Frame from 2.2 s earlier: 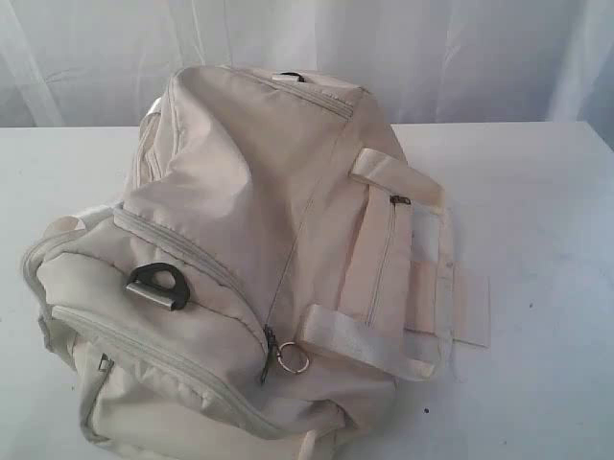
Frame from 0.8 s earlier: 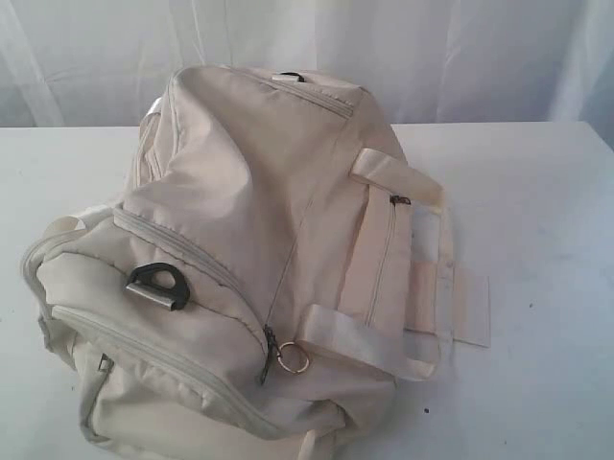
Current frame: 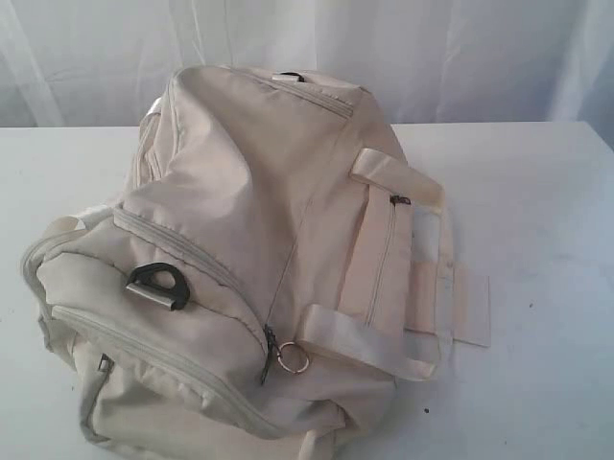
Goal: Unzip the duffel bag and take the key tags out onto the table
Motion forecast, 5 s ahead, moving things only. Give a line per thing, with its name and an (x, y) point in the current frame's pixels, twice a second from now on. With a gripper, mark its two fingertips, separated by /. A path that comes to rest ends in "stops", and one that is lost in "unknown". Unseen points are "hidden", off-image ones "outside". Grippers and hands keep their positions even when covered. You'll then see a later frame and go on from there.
robot's left gripper: outside outside (71, 394)/(55, 448) (219, 337)/(184, 458) (234, 345)/(208, 437) (225, 351)/(204, 427) (218, 378)/(213, 395) (219, 370)/(215, 388) (217, 358)/(213, 376) (213, 347)/(210, 365) (213, 347)/(210, 365)
robot's right gripper: outside outside outside outside outside outside outside outside (451, 217)/(451, 217) (507, 132)/(508, 132) (493, 233)/(493, 233)

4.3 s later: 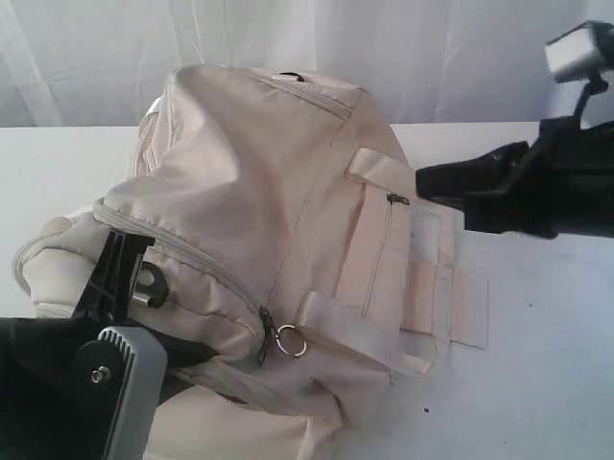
robot's left gripper: (213, 347)/(210, 365) (213, 347)/(210, 365) (213, 347)/(210, 365) (212, 351)/(209, 369) (207, 367)/(204, 385) (208, 364)/(204, 383) (209, 359)/(206, 377) (210, 356)/(206, 375) (210, 352)/(208, 370) stops
robot's right gripper: (414, 185)/(414, 185) (608, 176)/(608, 175) (347, 258)/(348, 257) (263, 399)/(288, 317) (260, 412)/(281, 334) (278, 390)/(295, 318) (276, 365)/(288, 321) (279, 303)/(280, 302) (255, 229)/(255, 228) (193, 220)/(194, 218) (151, 175)/(152, 174)

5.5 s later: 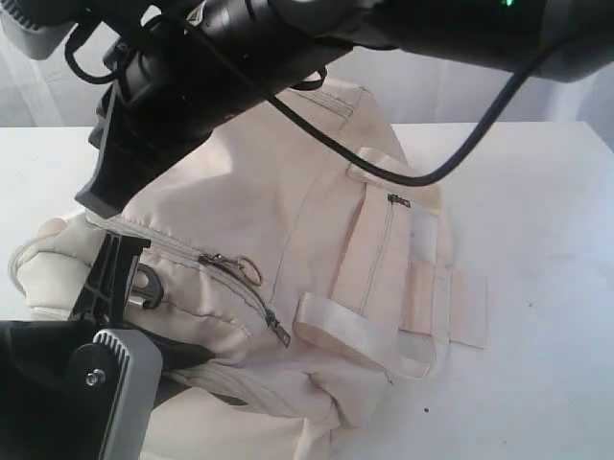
robot's right gripper: (104, 145)/(104, 145) (230, 197)/(241, 175) (240, 257)/(257, 197) (237, 302)/(253, 244) (248, 303)/(255, 274) (222, 235)/(232, 204) (148, 210)/(160, 177) (102, 185)/(118, 153) (69, 174)/(87, 144) (98, 143)/(118, 116) (138, 127)/(157, 104)

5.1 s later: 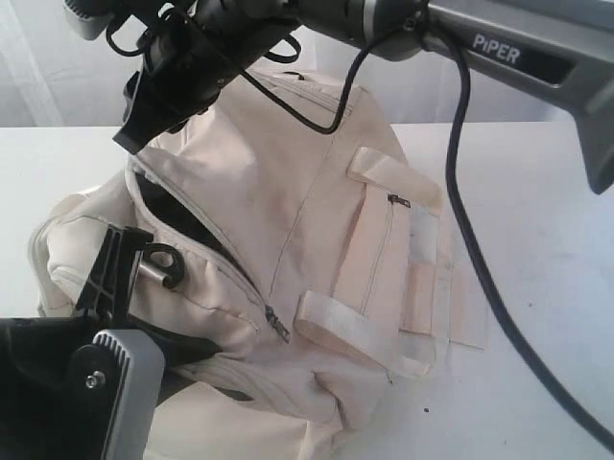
robot's left gripper: (218, 348)/(215, 367) (218, 348)/(215, 367) (218, 345)/(216, 364) (187, 294)/(186, 357) (65, 113)/(116, 143) (137, 170)/(190, 149) (166, 158)/(205, 138) (202, 160)/(206, 158) (181, 148)/(185, 145) (156, 142)/(161, 140) (126, 154)/(131, 152)
robot's right gripper: (139, 123)/(158, 100) (163, 109)/(182, 88) (182, 92)/(202, 73) (183, 93)/(204, 76) (179, 87)/(200, 72) (177, 86)/(199, 70) (177, 86)/(199, 70) (177, 77)/(198, 60) (187, 67)/(207, 50) stops

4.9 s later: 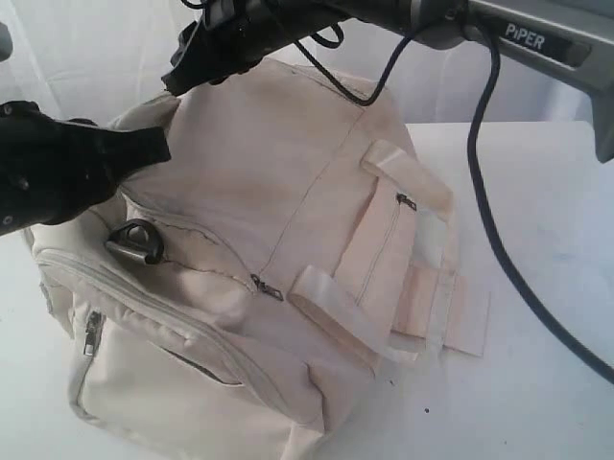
cream duffel bag: (244, 257) (241, 257) (241, 257) (240, 258) (237, 261) (246, 264) (255, 268) (262, 270) (266, 271) (270, 271) (269, 266)
robot's left gripper: (133, 146)/(138, 144) (113, 148)/(118, 146) (116, 148)/(121, 146) (161, 171)/(166, 170) (108, 140)/(114, 140) (72, 132)/(77, 132) (80, 158)/(86, 159) (77, 153)/(82, 154) (68, 148)/(74, 149) (92, 130)/(98, 132) (122, 109)/(127, 111)
robot's right gripper: (188, 68)/(208, 52) (199, 68)/(219, 50) (193, 67)/(214, 52) (191, 70)/(210, 53) (221, 77)/(238, 58) (248, 65)/(267, 49) (296, 51)/(316, 36) (327, 58)/(347, 45) (381, 47)/(402, 35) (400, 60)/(421, 49) (406, 87)/(427, 77)

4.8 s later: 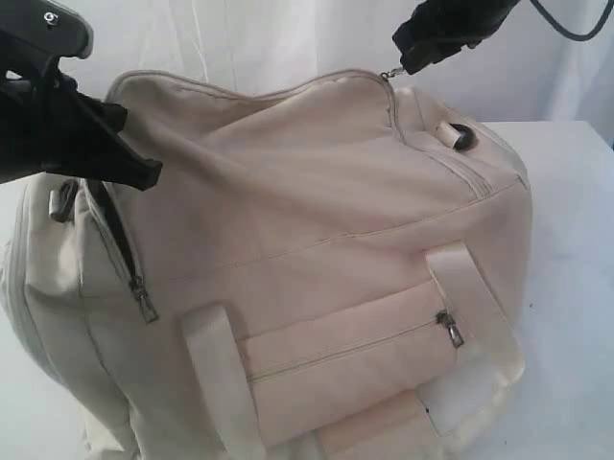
robot's left gripper: (112, 111)/(118, 113) (129, 86)/(134, 88) (111, 91)/(133, 101) (62, 58)/(135, 87) outside/(48, 13) (166, 45)/(170, 47) (151, 161)/(154, 162) (165, 109)/(167, 111) (292, 78)/(293, 82) (314, 65)/(333, 120) (316, 74)/(342, 137)
robot's right gripper: (405, 72)/(426, 61) (407, 95)/(428, 84) (404, 94)/(426, 86) (389, 101)/(438, 86) (398, 104)/(445, 96) (434, 75)/(447, 73) (446, 119)/(454, 118) (436, 121)/(443, 120) (434, 140)/(441, 138) (433, 136)/(441, 134) (433, 135)/(441, 133)

